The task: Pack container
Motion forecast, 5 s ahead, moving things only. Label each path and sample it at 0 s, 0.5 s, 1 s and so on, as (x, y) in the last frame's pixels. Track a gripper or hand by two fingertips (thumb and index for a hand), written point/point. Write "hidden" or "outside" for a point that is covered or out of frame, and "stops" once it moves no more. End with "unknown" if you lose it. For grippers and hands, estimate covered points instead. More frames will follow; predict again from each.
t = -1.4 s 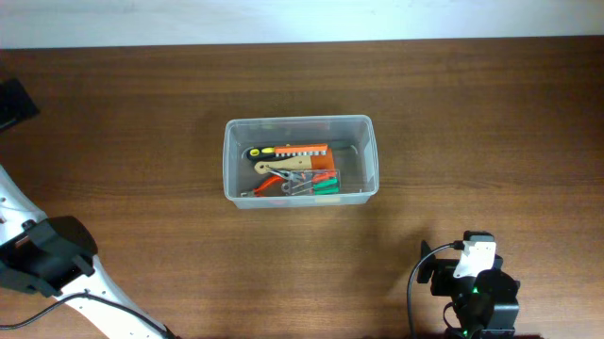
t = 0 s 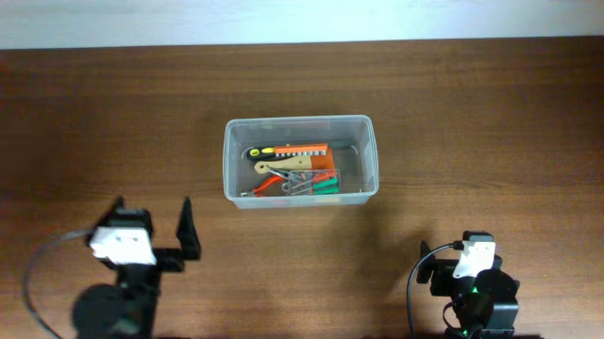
hand on the left: outside outside outside outside outside (88, 327)/(40, 319) (86, 325)/(33, 316) (87, 327)/(27, 317) stops
hand on the right: outside outside outside outside (362, 247)/(372, 236) (319, 167)/(321, 145) (311, 155)/(306, 131) (338, 193)/(332, 169) (333, 208)/(328, 192) (335, 221)/(335, 203) (360, 250)/(365, 224)
robot's left gripper: (120, 196)/(183, 195) (158, 221)/(208, 221) stops

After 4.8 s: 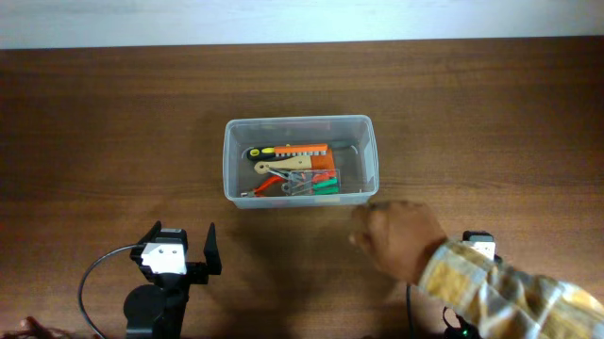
hand on the right: (352, 239)/(356, 213) (391, 268)/(395, 248) outside outside outside outside outside outside outside outside outside

